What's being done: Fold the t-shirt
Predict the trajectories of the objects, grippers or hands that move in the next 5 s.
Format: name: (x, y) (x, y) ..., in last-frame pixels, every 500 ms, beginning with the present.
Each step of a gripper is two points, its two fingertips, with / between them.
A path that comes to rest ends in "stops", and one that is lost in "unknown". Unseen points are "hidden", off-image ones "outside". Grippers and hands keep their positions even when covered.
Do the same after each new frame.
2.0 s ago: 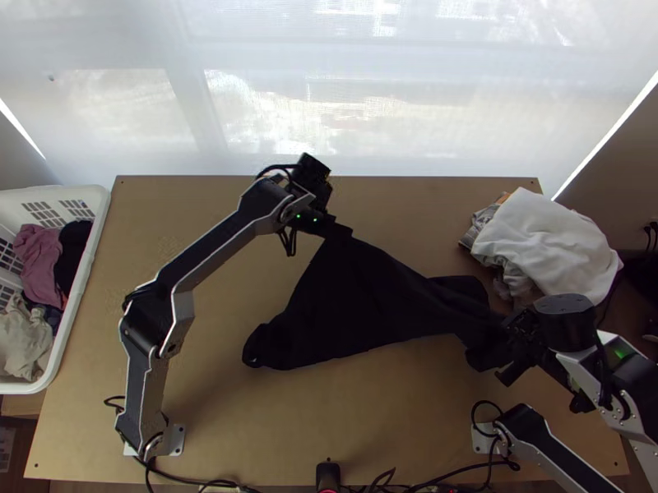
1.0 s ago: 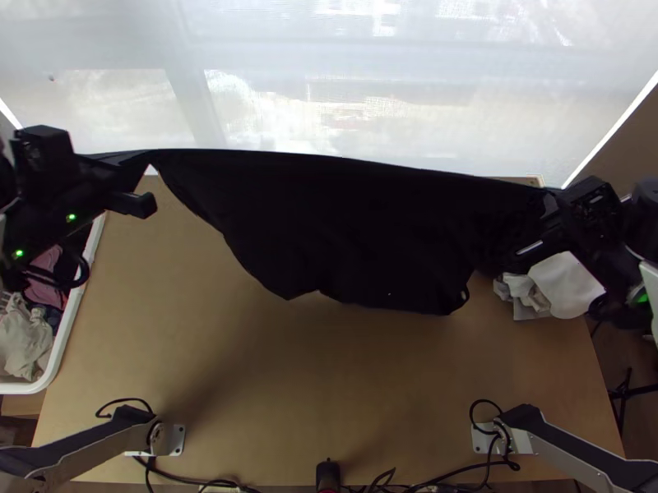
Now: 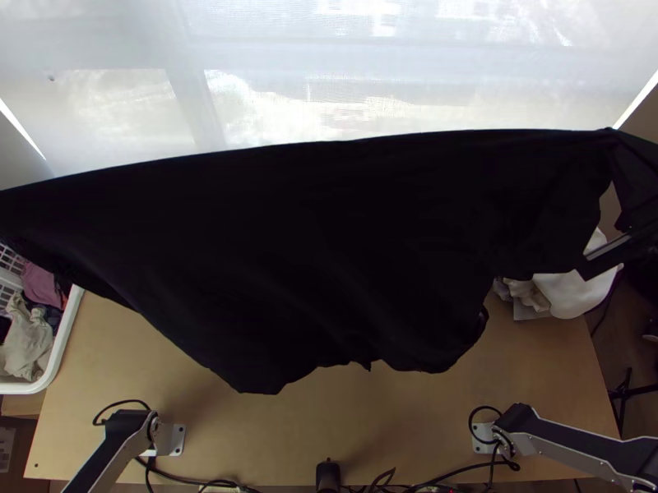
black t-shirt: (315, 245) (300, 268) (297, 267) (307, 255) (313, 247) (320, 249) (326, 257) (326, 260) (328, 263) stops
robot's left gripper: outside outside (61, 196)/(61, 196) (125, 171)/(125, 171) (186, 161)/(186, 161) (206, 152)/(206, 152) (208, 162)/(228, 164) (194, 188)/(222, 193) (171, 274)/(198, 281) (183, 306)/(208, 314) (207, 295)/(230, 303)
robot's right gripper: (614, 121)/(615, 120) (534, 200)/(534, 199) (478, 211)/(478, 211) (456, 186)/(457, 185) (431, 163)/(431, 163) (421, 155)/(421, 154) (410, 161)/(418, 155) (409, 174)/(441, 151) (424, 184)/(461, 159) (422, 203)/(455, 178) (426, 194)/(460, 169)

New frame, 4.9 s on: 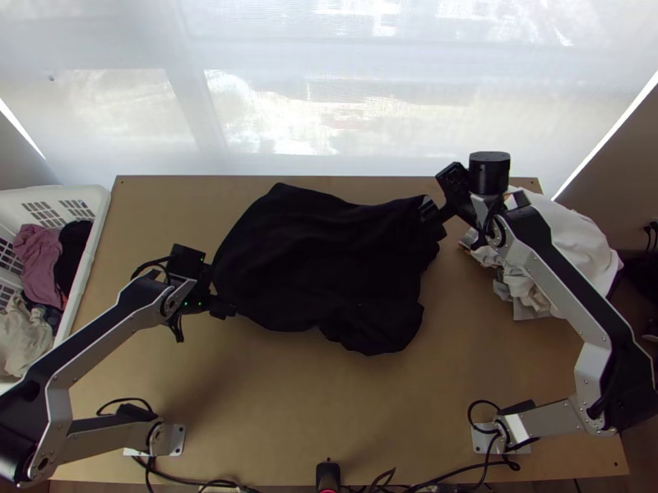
black t-shirt: (328, 268) (331, 269) (333, 268) (331, 268) (327, 268) (324, 268) (323, 268) (321, 268) (315, 272) (312, 281) (314, 280)
robot's left gripper: (202, 299)/(225, 307) (224, 277)/(246, 286) (231, 273)/(253, 281) (235, 273)/(235, 273) (218, 266)/(218, 266) (211, 266)/(211, 266) (208, 268)/(208, 268) (207, 270)/(207, 270) (199, 284)/(199, 284) (196, 303)/(196, 303) (201, 305)/(201, 305)
robot's right gripper: (422, 195)/(457, 170) (435, 197)/(472, 172) (442, 204)/(479, 179) (435, 219)/(471, 192) (398, 317)/(419, 280) (386, 377)/(395, 336) (368, 367)/(374, 334) (372, 336)/(372, 335) (397, 330)/(397, 329) (388, 328)/(388, 328) (369, 309)/(380, 283)

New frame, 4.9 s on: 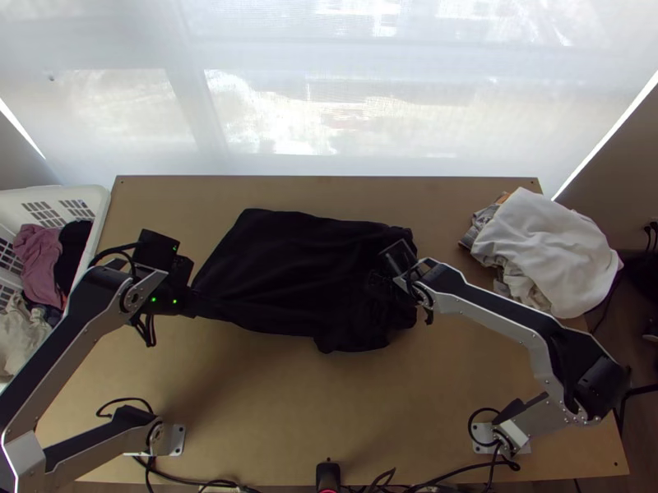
black t-shirt: (314, 279) (315, 280) (315, 280) (315, 280) (315, 280) (315, 280) (317, 278) (322, 279) (325, 280) stops
robot's left gripper: (200, 306)/(200, 306) (203, 301)/(203, 301) (202, 299)/(203, 299) (201, 302)/(201, 302) (201, 302)/(201, 302) (201, 300)/(201, 300) (215, 284)/(215, 284) (230, 267)/(253, 276) (215, 271)/(243, 281) (227, 268)/(256, 278) (248, 295)/(275, 310)
robot's right gripper: (369, 307)/(376, 291) (383, 308)/(401, 275) (399, 350)/(414, 314) (389, 373)/(399, 337) (371, 363)/(379, 333) (372, 339)/(372, 338) (402, 337)/(402, 337) (421, 340)/(422, 340) (434, 347)/(434, 347) (441, 350)/(441, 350) (444, 351)/(444, 350)

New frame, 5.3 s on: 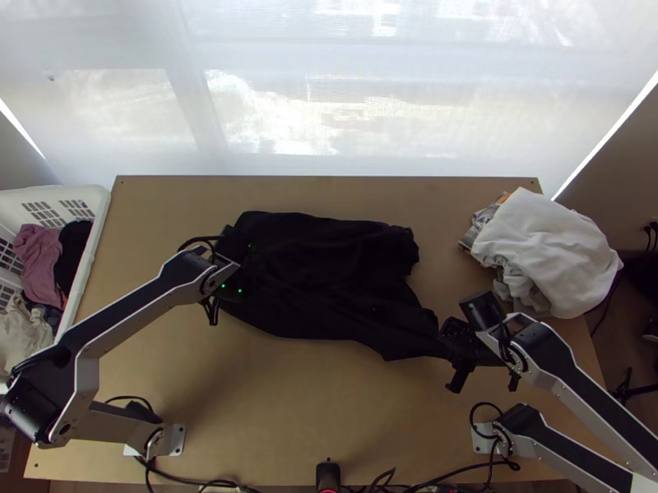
black t-shirt: (330, 283) (330, 283) (330, 283) (330, 283) (330, 283) (330, 283) (329, 283) (327, 280) (326, 280) (330, 292) (336, 300)
robot's left gripper: (247, 292)/(274, 307) (234, 265)/(262, 276) (229, 260)/(256, 269) (223, 258)/(249, 264) (232, 264)/(257, 271) (243, 269)/(255, 272) (240, 264)/(240, 264) (206, 263)/(206, 263) (171, 271)/(171, 271) (176, 278)/(176, 278) (229, 266)/(231, 267)
robot's right gripper: (444, 351)/(444, 351) (445, 352)/(445, 351) (445, 352)/(445, 351) (445, 353)/(445, 352) (446, 352)/(446, 351) (446, 351)/(446, 350) (447, 348)/(447, 347) (450, 330)/(450, 329) (466, 314)/(467, 313) (480, 334)/(480, 333) (473, 348)/(474, 348)

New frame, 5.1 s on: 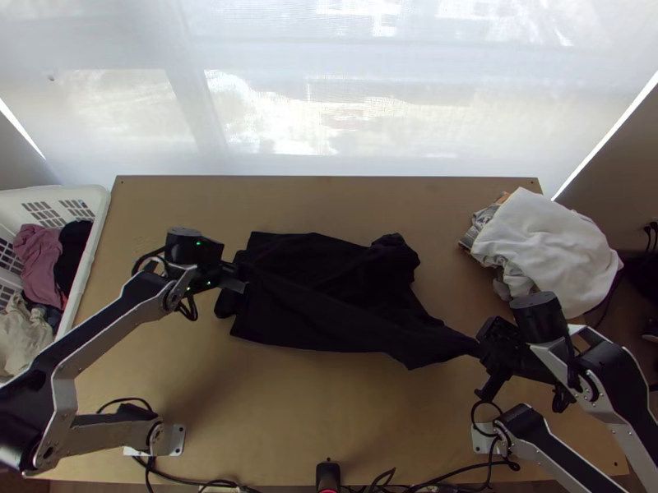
black t-shirt: (337, 301) (338, 302) (339, 302) (340, 302) (340, 302) (338, 295) (334, 277) (323, 263) (293, 252) (285, 222) (292, 231)
robot's left gripper: (233, 267)/(243, 271) (239, 285)/(263, 297) (243, 289)/(267, 302) (251, 288)/(272, 300) (257, 300)/(264, 304) (236, 291)/(236, 291) (186, 265)/(186, 265) (134, 225)/(134, 225) (81, 196)/(81, 196) (45, 154)/(45, 154) (25, 134)/(25, 134)
robot's right gripper: (474, 350)/(474, 349) (475, 355)/(475, 354) (477, 357)/(477, 356) (479, 357)/(479, 356) (480, 355)/(480, 355) (480, 346)/(480, 346) (484, 299)/(485, 298) (506, 257)/(506, 256) (522, 214)/(523, 214) (539, 164)/(540, 163) (564, 153)/(565, 153)

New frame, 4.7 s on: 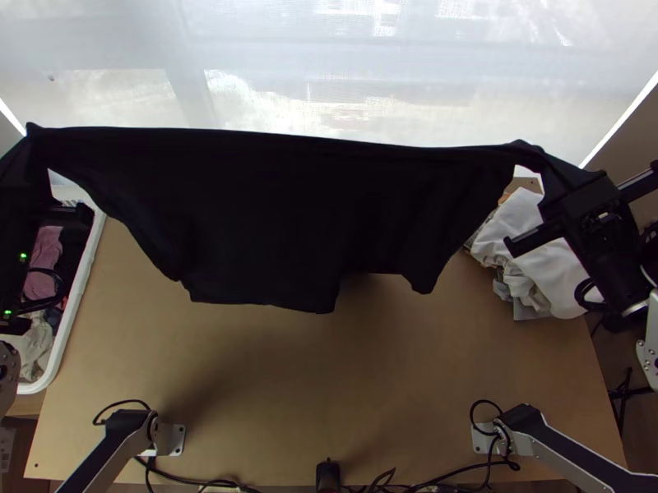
black t-shirt: (282, 208) (300, 250) (314, 280) (325, 304) (328, 330) (321, 337) (318, 325) (329, 349) (328, 354) (337, 292) (335, 280)
robot's left gripper: (32, 131)/(32, 131) (59, 178)/(59, 178) (127, 289)/(127, 289) (143, 356)/(143, 356) (82, 344)/(82, 344) (2, 301)/(2, 301) outside outside (33, 278)/(33, 278) (151, 217)/(151, 217) (208, 201)/(208, 201)
robot's right gripper: (545, 148)/(546, 148) (556, 189)/(557, 188) (522, 273)/(523, 273) (521, 312)/(522, 311) (612, 266)/(613, 265) outside outside outside outside (540, 196)/(541, 196) (483, 182)/(483, 182)

